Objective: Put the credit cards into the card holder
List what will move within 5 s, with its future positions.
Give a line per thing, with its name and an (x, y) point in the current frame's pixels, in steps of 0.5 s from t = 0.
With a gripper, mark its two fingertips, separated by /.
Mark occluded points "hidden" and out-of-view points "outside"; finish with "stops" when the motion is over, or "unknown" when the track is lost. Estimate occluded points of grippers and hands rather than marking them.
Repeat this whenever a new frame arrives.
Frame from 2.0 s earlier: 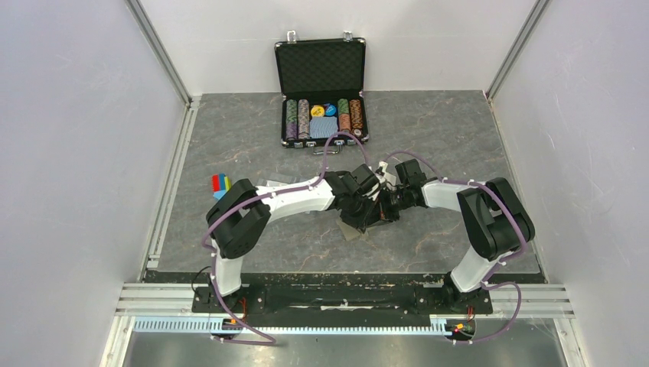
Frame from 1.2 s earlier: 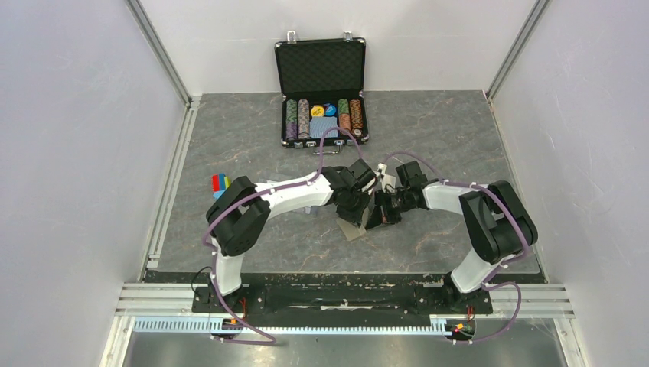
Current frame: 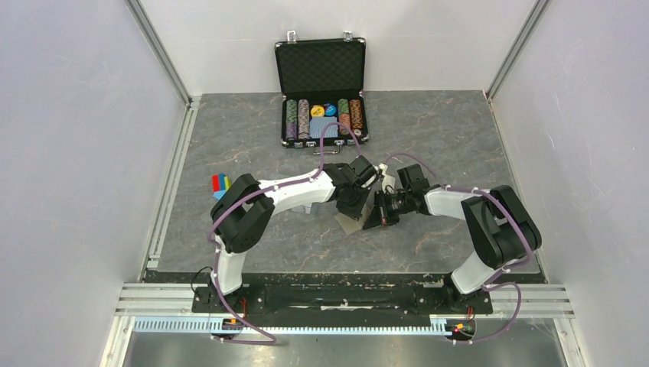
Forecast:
robot's right gripper: (364, 227)/(364, 227) (361, 223)/(361, 223) (361, 223)/(361, 223) (361, 224)/(361, 224) (362, 222)/(362, 222) (362, 210)/(362, 210) (362, 210)/(362, 210) (362, 210)/(362, 210) (362, 210)/(362, 210) (361, 217)/(361, 217) (361, 218)/(361, 218)

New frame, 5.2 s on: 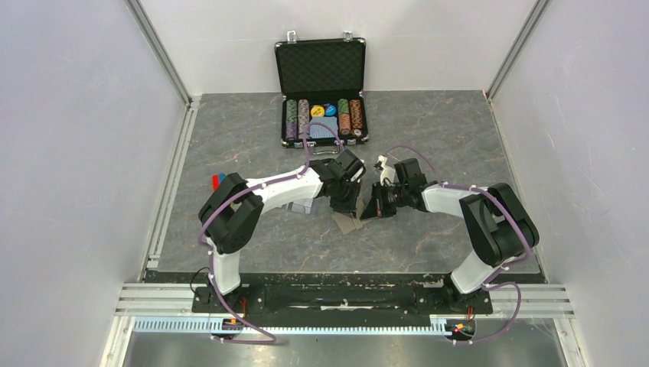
robot's left gripper: (355, 216)/(355, 216) (353, 218)/(353, 218) (353, 218)/(353, 218) (353, 219)/(353, 219) (346, 218)/(346, 218) (344, 215)/(347, 216) (330, 184)/(350, 182) (292, 174)/(307, 160) (259, 169)/(279, 158) (237, 169)/(264, 168) (239, 170)/(265, 172)
robot's right gripper: (361, 217)/(361, 217) (359, 218)/(359, 218) (357, 222)/(357, 222) (356, 222)/(356, 222) (355, 223)/(355, 223) (353, 221)/(353, 221) (361, 197)/(376, 196) (385, 187)/(407, 189) (400, 183)/(426, 185) (427, 203)/(455, 206) (433, 192)/(463, 194)

